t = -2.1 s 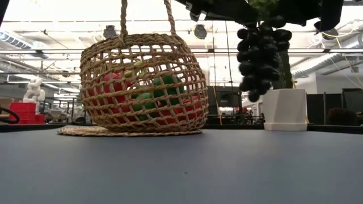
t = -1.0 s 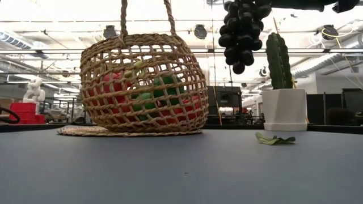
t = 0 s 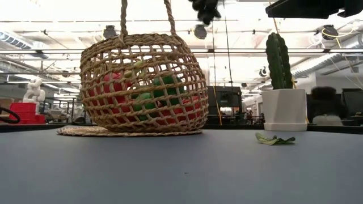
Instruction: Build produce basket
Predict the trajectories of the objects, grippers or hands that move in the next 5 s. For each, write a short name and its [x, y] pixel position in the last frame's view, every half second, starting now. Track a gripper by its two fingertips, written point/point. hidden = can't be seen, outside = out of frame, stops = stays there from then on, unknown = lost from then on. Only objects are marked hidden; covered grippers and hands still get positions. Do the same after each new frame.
bunch of dark grapes: [206, 5] hidden hidden hidden hidden hidden hidden hidden [150, 18] [150, 33] [150, 57]
robot's left gripper: outside outside outside outside outside outside outside outside outside [156, 17]/[156, 16] [153, 39]/[154, 39]

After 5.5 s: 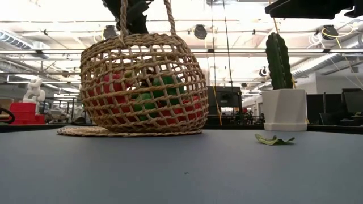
bunch of dark grapes: [151, 82] [153, 91] stops
robot's left gripper: [150, 48]/[152, 47] [142, 24]/[146, 20] outside outside outside [99, 10]/[99, 10] [99, 34]/[99, 33] [95, 40]/[95, 40] [86, 24]/[86, 24] [79, 25]/[79, 24] [76, 24]/[75, 23]
robot's right gripper: [267, 12]/[263, 10] [267, 12]/[264, 11] outside outside outside [288, 15]/[288, 15] [289, 31]/[289, 31] [289, 28]/[289, 28] [292, 25]/[292, 25] [305, 16]/[305, 16] [311, 14]/[311, 14]

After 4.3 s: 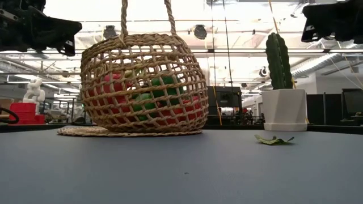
robot's left gripper: [82, 25]/[81, 25] [76, 20]/[75, 20] [82, 32]/[81, 31] [85, 40]/[84, 40] [85, 40]/[84, 39] [85, 46]/[84, 46] [84, 47]/[84, 47] [82, 47]/[82, 47] [78, 45]/[77, 45] stops
robot's right gripper: [301, 19]/[301, 19] [310, 13]/[310, 13] [311, 16]/[311, 16] [312, 22]/[312, 22] [304, 28]/[304, 28] [292, 46]/[292, 46] [288, 54]/[288, 54] [288, 59]/[288, 59] stops

